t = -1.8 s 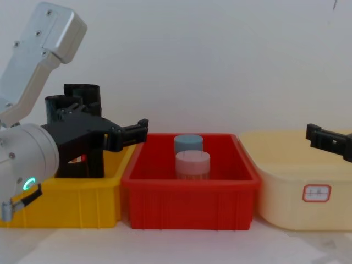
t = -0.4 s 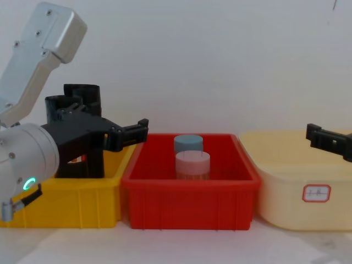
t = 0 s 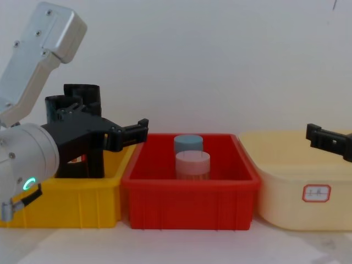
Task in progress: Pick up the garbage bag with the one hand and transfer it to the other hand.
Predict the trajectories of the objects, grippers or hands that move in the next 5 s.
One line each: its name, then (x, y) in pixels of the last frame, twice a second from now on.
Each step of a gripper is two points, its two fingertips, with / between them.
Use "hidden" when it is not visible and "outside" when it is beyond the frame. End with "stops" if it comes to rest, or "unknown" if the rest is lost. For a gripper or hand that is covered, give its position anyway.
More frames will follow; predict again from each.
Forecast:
black garbage bag roll: (69, 147) (69, 147) (69, 147) (69, 147) (69, 147) (69, 147) (69, 147) (69, 147) (73, 144) (81, 130) (99, 79)
left gripper: (146, 131)/(80, 112) (146, 131)/(80, 112) (144, 131)/(78, 111) (120, 135)/(56, 115) (81, 134)/(23, 113) (76, 132)/(24, 114) (80, 130)/(34, 116) (84, 128)/(43, 118) (88, 123)/(54, 115) (94, 107)/(68, 100) (113, 48)/(89, 45)

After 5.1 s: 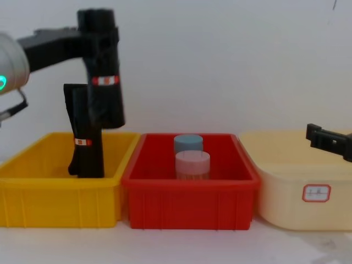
black garbage bag roll: (102, 69) (153, 46) (207, 58) (209, 61) (210, 63) (210, 64) (209, 64) (209, 64) (209, 64) (208, 64) (205, 64)
left gripper: (117, 36)/(93, 34) (167, 7)/(149, 9) (223, 9)/(206, 13) (225, 14)/(207, 18) (226, 19)/(208, 22) (226, 21)/(209, 24) stops
right gripper: (309, 133)/(351, 127) (309, 133)/(351, 127) (307, 131)/(351, 125) (289, 123)/(335, 116) (270, 115)/(317, 107) (244, 109)/(289, 100) (217, 104)/(258, 93) (208, 96)/(244, 85) (190, 88)/(231, 84) (181, 88)/(221, 86) (181, 87)/(214, 85)

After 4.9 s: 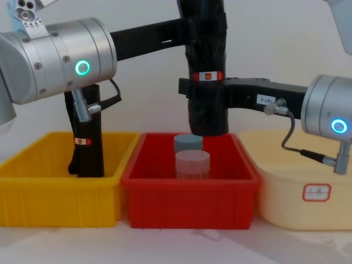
black garbage bag roll: (205, 64) (204, 63) (220, 60) (240, 56) (292, 58) (330, 109) (347, 147) (340, 150) stops
left gripper: (225, 21)/(208, 24) (225, 21)/(207, 24) (229, 20)/(202, 24) (234, 20)/(195, 23) stops
right gripper: (181, 87)/(217, 85) (183, 86)/(205, 84) (199, 81)/(219, 81) (218, 76)/(239, 76) (269, 77)/(291, 78) (312, 95)/(334, 93) (319, 111)/(343, 101) (317, 92)/(349, 94) (311, 45)/(345, 48) (298, 13)/(337, 16) (260, 58)/(302, 58)

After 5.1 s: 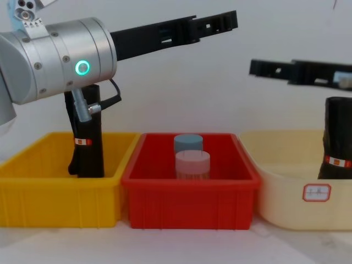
pink-lidded toothpick jar: (193, 178) (193, 178) (193, 178) (193, 178) (193, 178) (193, 178) (193, 178) (193, 178) (197, 176) (208, 161) (244, 111)
right gripper: (252, 68)/(294, 68) (228, 101)/(268, 101) (214, 127)/(256, 124) (202, 140)/(244, 134) (194, 148)/(236, 140) (186, 155)/(227, 145) (178, 161)/(219, 151) (175, 165)/(212, 155) (181, 166)/(203, 160) (193, 149)/(215, 145) (230, 95)/(253, 93)

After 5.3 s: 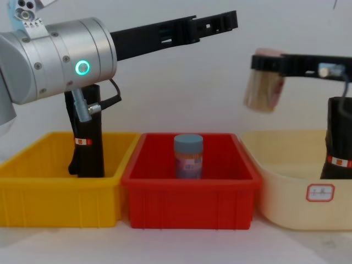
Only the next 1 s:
pink-lidded toothpick jar: (265, 80) (293, 93) (284, 160)
right gripper: (253, 62)/(276, 61) (281, 75)/(304, 74) (276, 105)/(314, 102)

